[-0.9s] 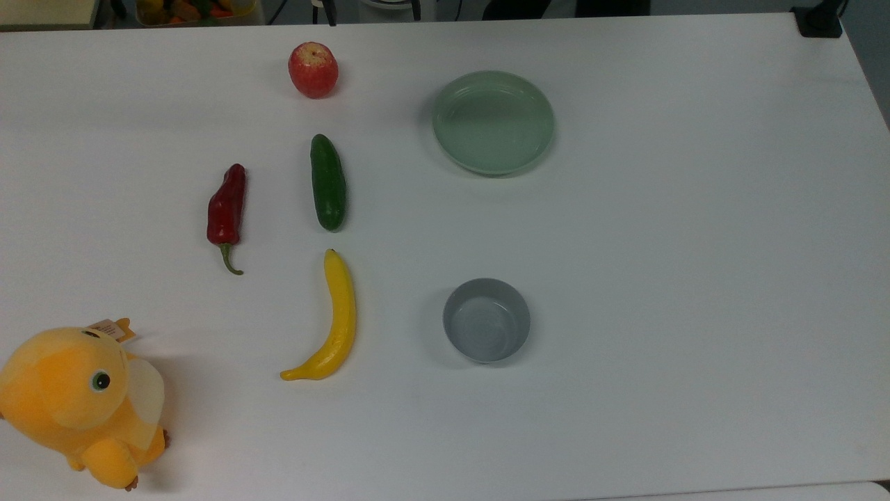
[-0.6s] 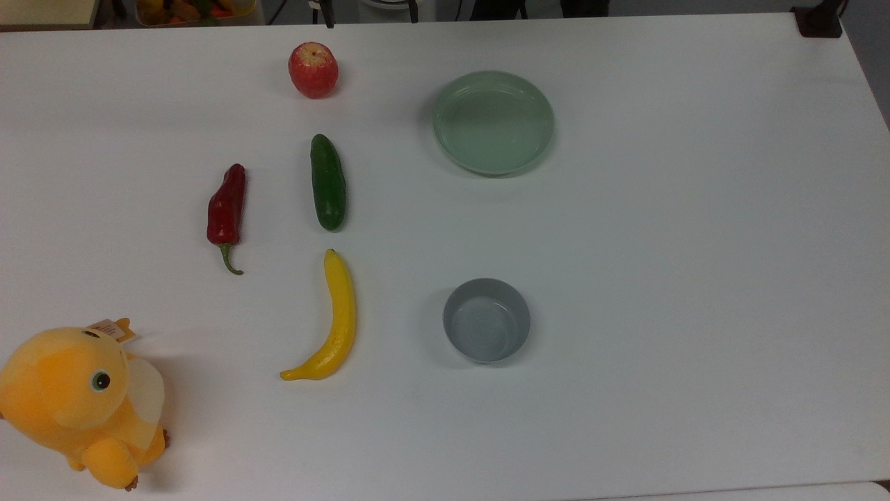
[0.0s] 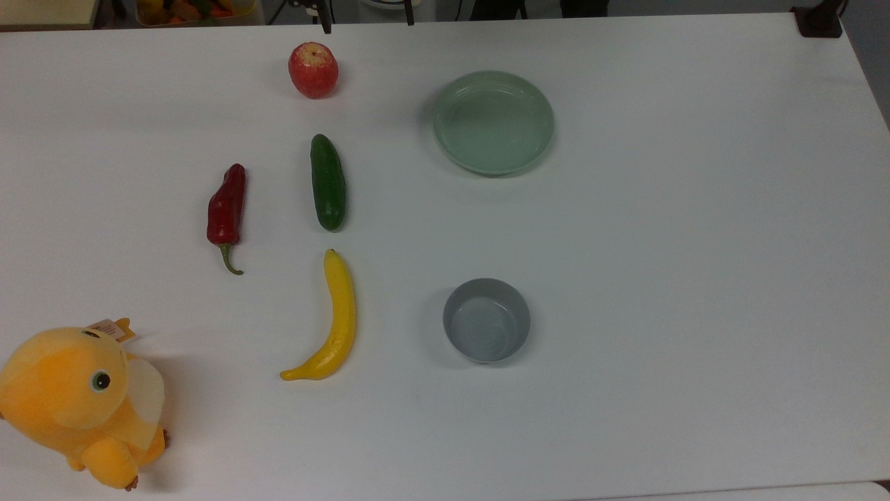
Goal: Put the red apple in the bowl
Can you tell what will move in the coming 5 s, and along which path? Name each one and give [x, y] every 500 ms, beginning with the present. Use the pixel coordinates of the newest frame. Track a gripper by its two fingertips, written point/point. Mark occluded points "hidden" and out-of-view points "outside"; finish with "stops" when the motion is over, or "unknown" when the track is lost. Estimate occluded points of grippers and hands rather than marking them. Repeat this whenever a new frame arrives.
red apple: [313, 70] [313, 70] [313, 70] [313, 70] [313, 70] [313, 70] [313, 70] [313, 70] [313, 70] [316, 79] [337, 89]
black two-finger gripper: [328, 33]/[410, 25] [321, 31]/[397, 11] [300, 33]/[369, 13] [286, 45]/[352, 24] [283, 63]/[348, 41] [284, 76]/[348, 55] [287, 79]/[348, 60] [290, 77]/[339, 63] [289, 77]/[337, 63] [290, 82]/[340, 67] [306, 93]/[366, 80]

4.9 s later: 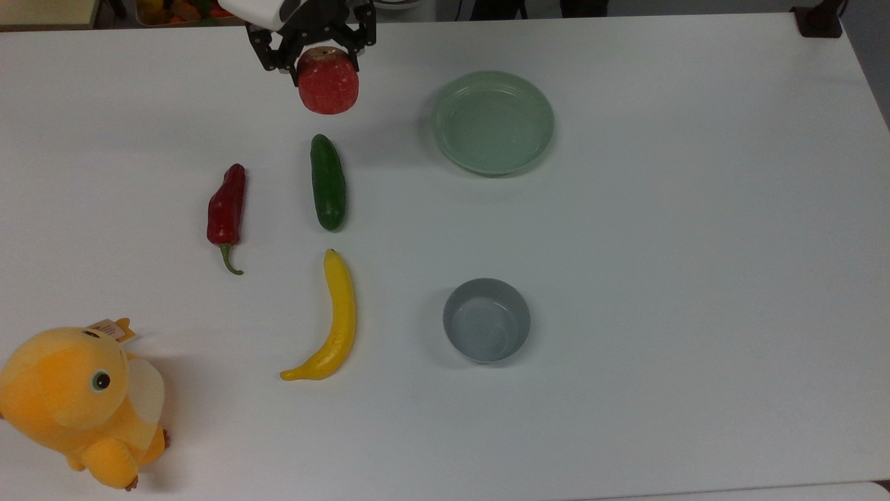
red apple: [327, 81] [387, 134] [451, 222] [482, 278] [494, 296] [498, 310] [496, 320] stops
black two-finger gripper: [296, 85]/[356, 71] [354, 137]/[419, 126] [418, 224]/[486, 215] [451, 280]/[514, 270] [464, 296]/[524, 287] [469, 305]/[533, 294] [466, 305]/[538, 292] [460, 295]/[536, 280] [419, 207]/[501, 196] [368, 107]/[452, 103] [339, 53]/[424, 52]

